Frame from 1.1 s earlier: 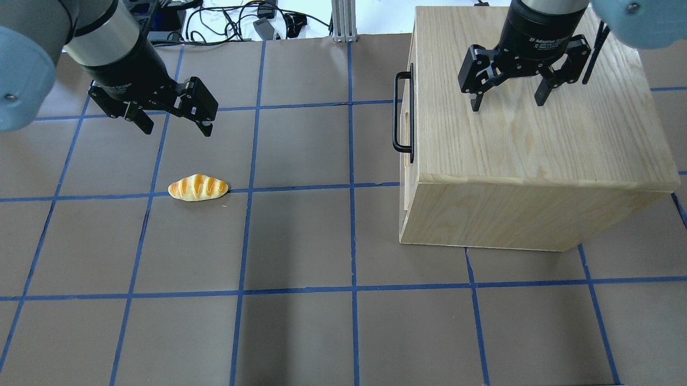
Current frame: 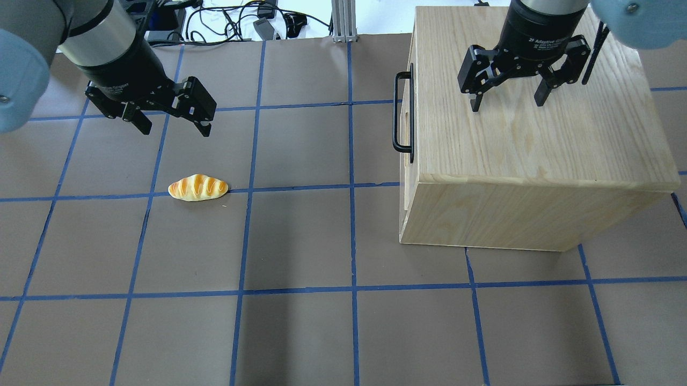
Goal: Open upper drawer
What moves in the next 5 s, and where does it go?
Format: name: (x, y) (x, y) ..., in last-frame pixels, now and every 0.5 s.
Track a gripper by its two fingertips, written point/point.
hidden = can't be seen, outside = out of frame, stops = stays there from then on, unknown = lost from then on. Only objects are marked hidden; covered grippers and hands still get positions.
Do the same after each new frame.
robot's left gripper: (152, 130)/(207, 132) (153, 131)/(208, 133) (174, 132)/(226, 129) (240, 124)/(286, 105) (320, 114)/(360, 87) (354, 124)/(395, 102) (361, 128)/(402, 108) (361, 132)/(402, 112) (363, 134)/(404, 115) (362, 137)/(403, 120) (356, 137)/(398, 123)

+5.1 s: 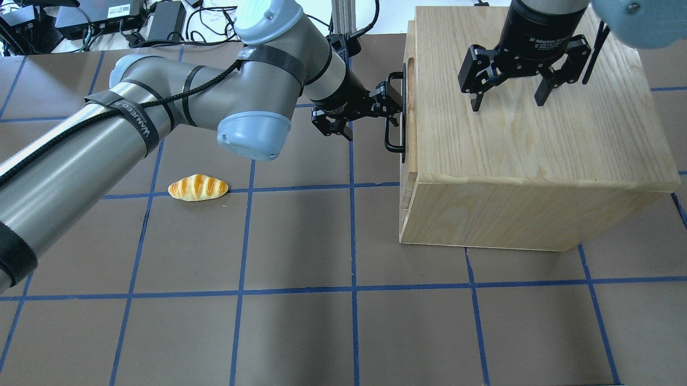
wooden drawer with black handle: (472, 114) (460, 114) (445, 114) (422, 113) (393, 113) (364, 113) (355, 113) stops
robot's left gripper: (354, 136)/(396, 124) (343, 133)/(385, 123) (327, 129)/(368, 119) (299, 128)/(341, 121) (266, 136)/(307, 129) (240, 139)/(281, 130) (234, 137)/(276, 128) (212, 135)/(257, 126) (136, 123)/(191, 121) (113, 117)/(174, 117) (120, 114)/(180, 115)

